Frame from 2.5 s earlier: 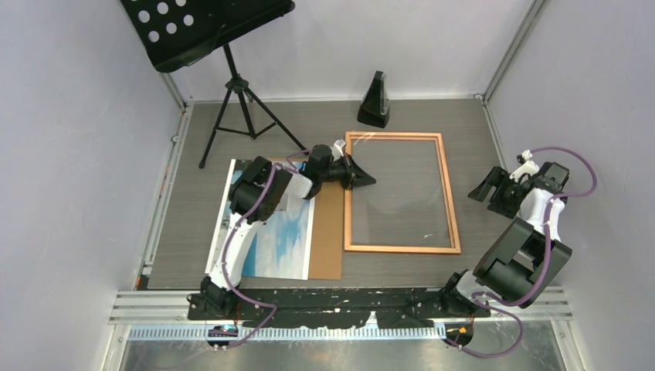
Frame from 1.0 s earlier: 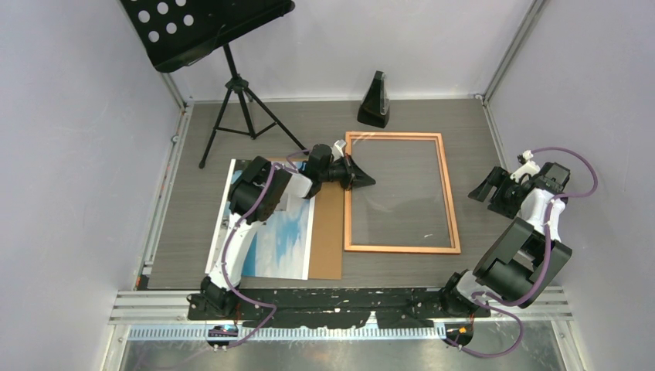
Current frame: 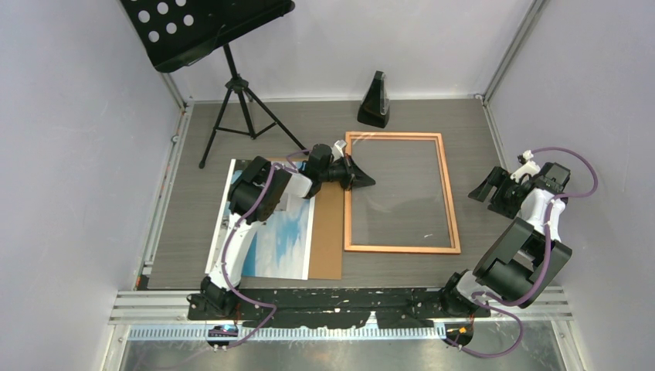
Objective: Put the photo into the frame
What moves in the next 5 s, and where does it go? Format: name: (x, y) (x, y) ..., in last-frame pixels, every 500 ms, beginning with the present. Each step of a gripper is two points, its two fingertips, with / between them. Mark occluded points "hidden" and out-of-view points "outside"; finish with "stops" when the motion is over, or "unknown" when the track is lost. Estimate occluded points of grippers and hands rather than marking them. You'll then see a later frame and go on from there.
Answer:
robot's right gripper: (471, 195)/(489, 207) (471, 195)/(489, 207) (471, 195)/(489, 207) (471, 195)/(489, 207) (469, 196)/(486, 207) (448, 200)/(466, 209) (440, 202)/(458, 210) stops

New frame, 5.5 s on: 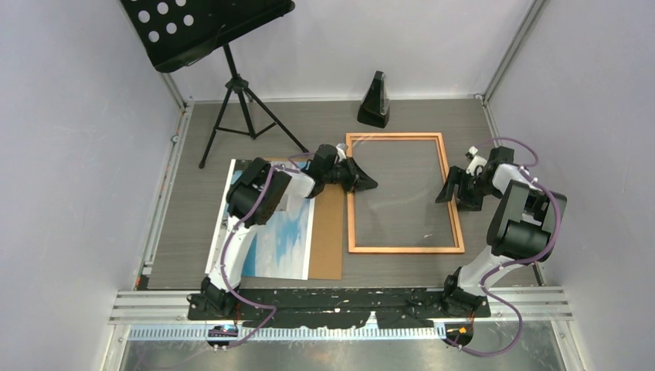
robot's left gripper: (377, 186)/(378, 185) (378, 187)/(380, 185) (378, 188)/(379, 186) (378, 188)/(380, 186) (378, 188)/(380, 186) (378, 188)/(381, 185) (376, 190)/(384, 181) (370, 195)/(379, 185) (362, 201)/(373, 190) (356, 204)/(369, 194) (351, 209)/(365, 199)
robot's right gripper: (436, 201)/(455, 208) (440, 198)/(460, 204) (435, 184)/(455, 186) (398, 180)/(417, 176) (392, 186)/(411, 178) (393, 189)/(412, 181) stops

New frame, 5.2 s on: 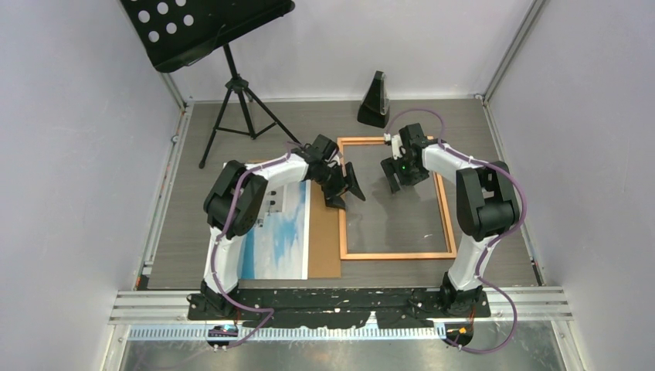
robot's left gripper: (348, 208)/(363, 198) (341, 208)/(358, 200) (330, 209)/(348, 203) (329, 200)/(347, 197) (317, 176)/(334, 178) (293, 158)/(311, 160) (283, 156)/(301, 157) (274, 157)/(293, 157) (237, 174)/(260, 176) (202, 202)/(227, 202) (206, 216)/(227, 212)
robot's right gripper: (394, 191)/(412, 183) (394, 191)/(412, 184) (394, 191)/(412, 184) (391, 187)/(412, 178) (378, 204)/(399, 191) (364, 225)/(381, 207) (360, 235)/(376, 214) (360, 235)/(375, 213) (344, 200)/(362, 177) (296, 203)/(311, 181) (287, 222)/(300, 200)

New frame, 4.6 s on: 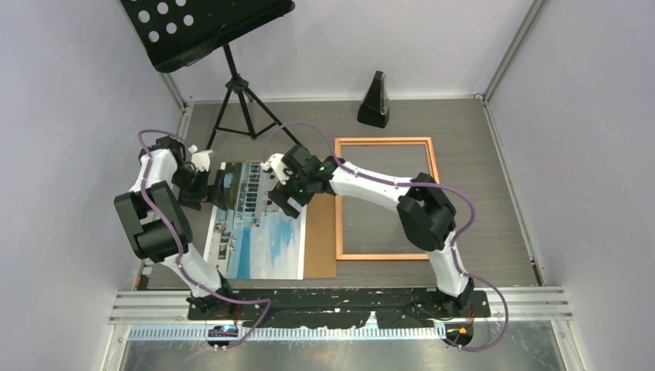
photo of building and sky: (258, 220) (258, 220) (259, 220) (264, 220) (267, 215) (270, 210) (275, 208) (278, 206) (281, 207) (275, 210) (270, 211)
robot's left gripper: (201, 209)/(226, 208) (206, 213)/(227, 209) (211, 217)/(230, 209) (218, 221)/(235, 211) (225, 213)/(238, 205) (230, 204)/(240, 198) (241, 197)/(248, 194) (248, 196)/(255, 196) (254, 191)/(258, 192) (253, 195)/(260, 195) (246, 203)/(256, 201)

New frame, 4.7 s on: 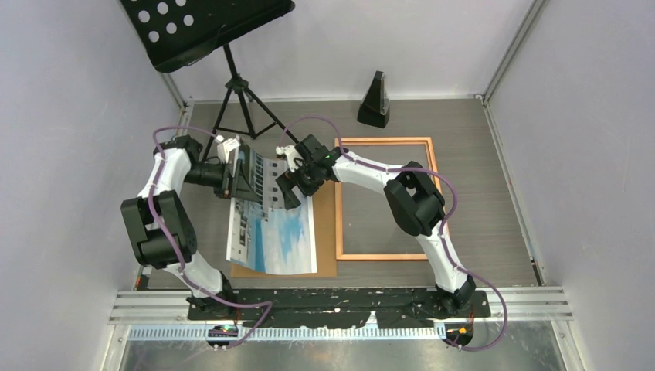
photo of building and sky: (272, 211) (269, 211) (267, 205) (264, 191) (267, 180) (264, 170) (288, 186) (294, 189) (299, 192) (302, 196) (304, 198)
robot's left gripper: (248, 199)/(259, 198) (248, 204)/(254, 202) (248, 196)/(249, 196) (250, 178)/(250, 178) (262, 163)/(262, 163) (268, 141)/(268, 141) (299, 174)/(300, 174) (309, 176)/(310, 176) (317, 182)/(317, 182) (324, 186)/(325, 186) (339, 188)/(339, 188)
robot's right gripper: (288, 208)/(304, 193) (288, 207)/(305, 193) (293, 201)/(310, 188) (321, 166)/(340, 156) (323, 168)/(341, 163) (324, 120)/(339, 123) (324, 136)/(336, 146) (331, 143)/(343, 154) (333, 144)/(348, 156) (340, 156)/(355, 167) (347, 170)/(359, 179)

